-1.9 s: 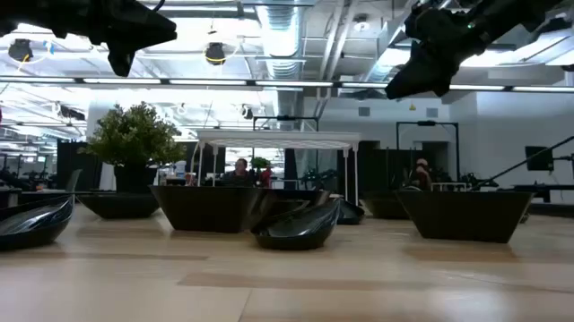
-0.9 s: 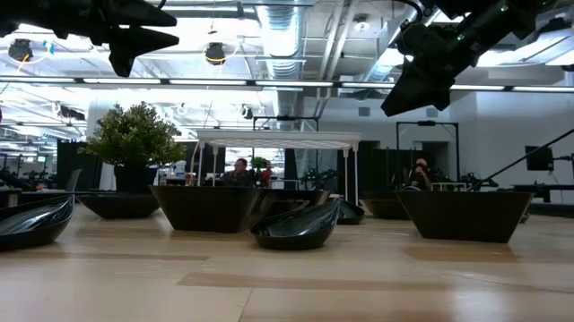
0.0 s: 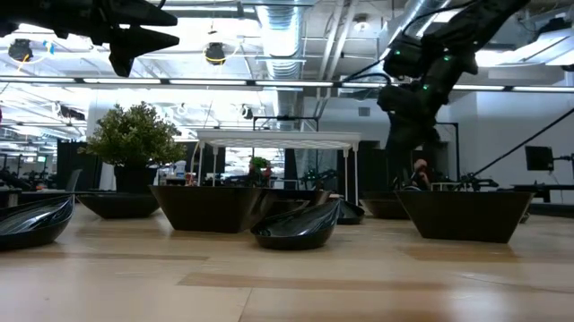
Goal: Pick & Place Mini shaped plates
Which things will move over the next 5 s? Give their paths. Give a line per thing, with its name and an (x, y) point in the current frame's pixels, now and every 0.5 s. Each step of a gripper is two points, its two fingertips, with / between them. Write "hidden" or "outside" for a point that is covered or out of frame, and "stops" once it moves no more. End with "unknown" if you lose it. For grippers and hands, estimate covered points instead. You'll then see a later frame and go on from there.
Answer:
black square mini bowl: (397, 202) (397, 202) (397, 202) (397, 202) (397, 202) (397, 202) (397, 202) (399, 194) (400, 183) (395, 161) (373, 119)
robot's right gripper: (384, 158)/(388, 162) (389, 178)/(392, 180) (390, 176)/(394, 180) (400, 202)/(405, 204) (404, 211)/(408, 212) (404, 211)/(407, 212) (405, 211)/(407, 212) (412, 212)/(412, 212) (401, 194)/(401, 194) (407, 168)/(407, 168) (378, 131)/(378, 131)

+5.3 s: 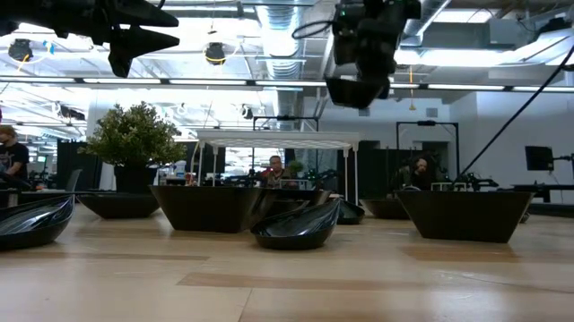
black square mini bowl: (353, 93) (332, 78) (320, 98) (328, 126) stops
robot's right gripper: (360, 109)/(360, 109) (339, 95)/(339, 95) (333, 111)/(333, 111) (342, 135)/(342, 135) (340, 132)/(344, 134) (343, 104)/(347, 106) (368, 70)/(370, 73) (386, 49)/(385, 54) (388, 86)/(389, 91) (401, 102)/(401, 110) (449, 72)/(445, 84)

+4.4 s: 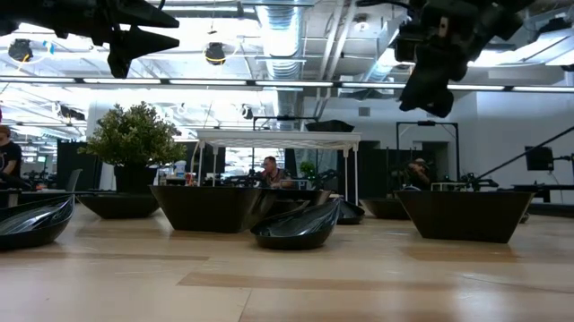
robot's right gripper: (400, 102)/(400, 109) (442, 72)/(438, 85) (445, 120)/(442, 129) (441, 167)/(433, 180) (435, 180)/(432, 190) (420, 156)/(418, 167) (433, 177)/(430, 185) (442, 190)/(438, 196) (442, 198)/(438, 203) (443, 200)/(442, 201) (439, 187)/(439, 187)

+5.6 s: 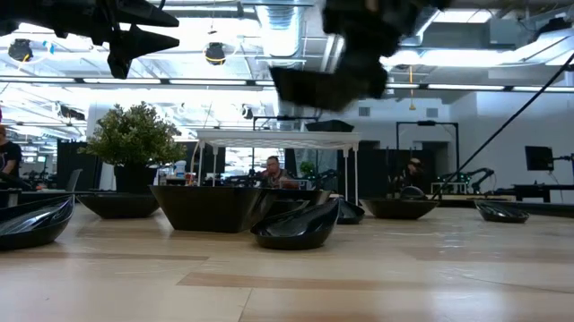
black square mini bowl: (313, 89) (308, 65) (328, 98) (332, 110) (332, 120) (333, 126) stops
robot's left gripper: (178, 52)/(178, 35) (177, 58)/(179, 42) (174, 63)/(178, 48) (174, 62)/(178, 47) (174, 62)/(178, 47) (174, 62)/(178, 47) (176, 61)/(179, 45) (178, 50)/(176, 31) (177, 49)/(175, 30) (182, 60)/(180, 41) (183, 65)/(181, 46)
robot's right gripper: (326, 88)/(326, 88) (315, 54)/(315, 54) (340, 102)/(340, 102) (340, 103)/(340, 103) (339, 107)/(339, 107) (333, 95)/(334, 98) (313, 34)/(313, 36) (298, 14)/(298, 17) (297, 47)/(300, 55) (286, 113)/(293, 120) (310, 166)/(307, 167)

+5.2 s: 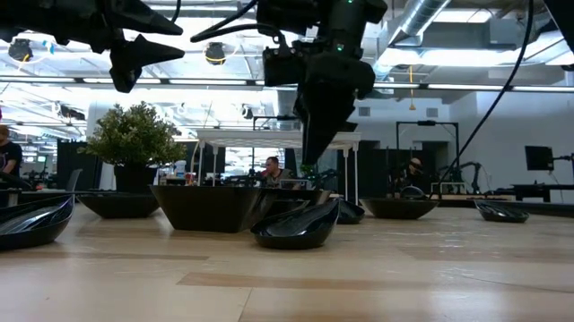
black square mini bowl: (294, 205) (294, 205) (294, 205) (294, 205) (293, 205) (289, 205) (292, 204) (295, 193) (287, 153) (288, 106) (299, 79)
robot's right gripper: (308, 165)/(305, 166) (296, 169)/(294, 169) (302, 187)/(301, 186) (302, 188)/(301, 187) (303, 193)/(302, 192) (309, 205)/(308, 204) (316, 204)/(316, 204) (314, 191)/(314, 191) (308, 154)/(308, 154) (300, 89)/(300, 89) (323, 80)/(323, 80)

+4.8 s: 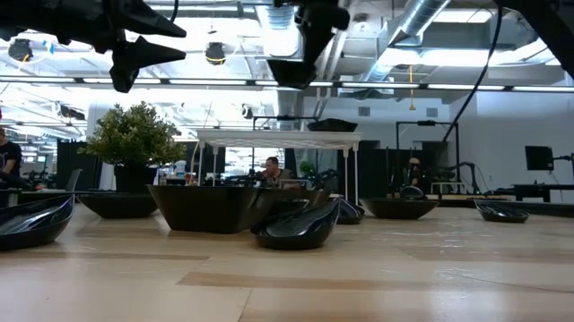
black square mini bowl: (292, 74) (310, 85) (327, 96) (337, 110) (335, 118) (333, 124) (333, 124) (333, 124) hidden hidden hidden
robot's left gripper: (185, 66)/(185, 47) (183, 73)/(187, 56) (183, 73)/(187, 56) (183, 73)/(187, 56) (183, 73)/(187, 56) (181, 75)/(186, 59) stops
robot's right gripper: (308, 73)/(307, 73) (338, 92)/(338, 92) (334, 93)/(334, 93) (336, 97)/(338, 98) (325, 78)/(328, 78) outside (355, 47)/(355, 49) (346, 122)/(343, 120) (317, 155)/(313, 153) (316, 180)/(311, 175) (314, 180)/(308, 176)

